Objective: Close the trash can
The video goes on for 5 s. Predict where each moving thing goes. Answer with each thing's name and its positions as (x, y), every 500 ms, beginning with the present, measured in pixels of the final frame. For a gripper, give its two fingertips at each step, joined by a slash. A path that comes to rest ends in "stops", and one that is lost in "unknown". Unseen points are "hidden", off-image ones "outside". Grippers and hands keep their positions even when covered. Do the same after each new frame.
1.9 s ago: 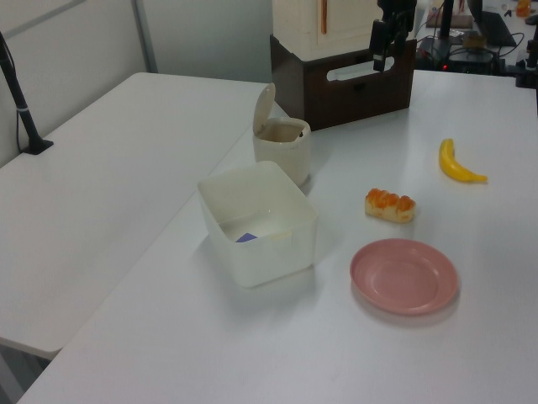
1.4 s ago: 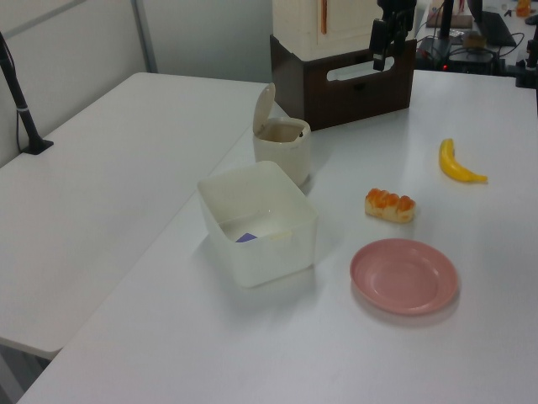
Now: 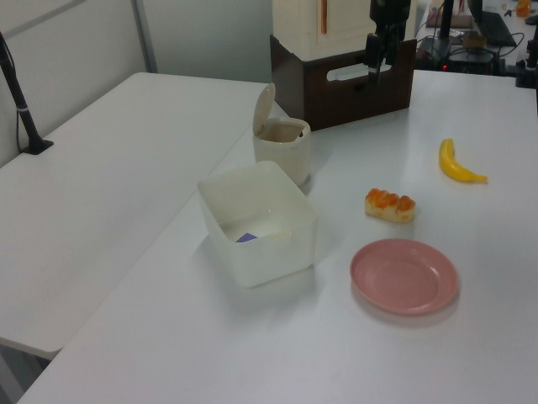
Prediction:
small beige trash can: (282, 145) (282, 145) (282, 145) (282, 145) (282, 145) (282, 146) (282, 150) (284, 152) (285, 153) (271, 154) (266, 153)
gripper: (389, 65)/(373, 82) (376, 71)/(365, 82) (314, 97)/(314, 97) (269, 62)/(269, 62) (261, 74)/(260, 74) (266, 90)/(266, 90) (294, 113)/(293, 113) (305, 127)/(305, 128) (309, 127)/(309, 127) (290, 128)/(290, 128) (285, 130)/(285, 130)

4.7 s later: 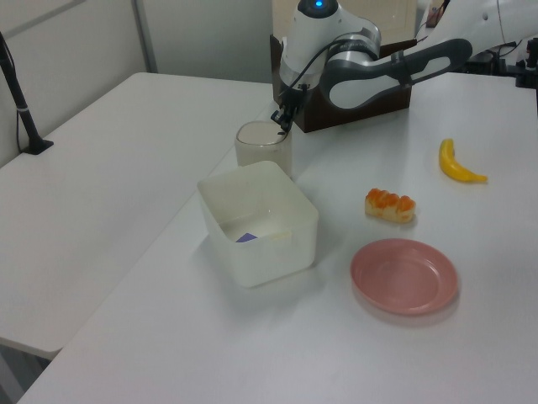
gripper: (286, 128)/(285, 128) (293, 131)/(293, 131) (307, 161)/(307, 161) (302, 152)/(301, 154) (297, 126)/(296, 127) (300, 106)/(298, 108) (325, 65)/(321, 66) (360, 54)/(356, 56) (387, 30)/(383, 31) (386, 48)/(381, 51) (390, 47)/(380, 53)

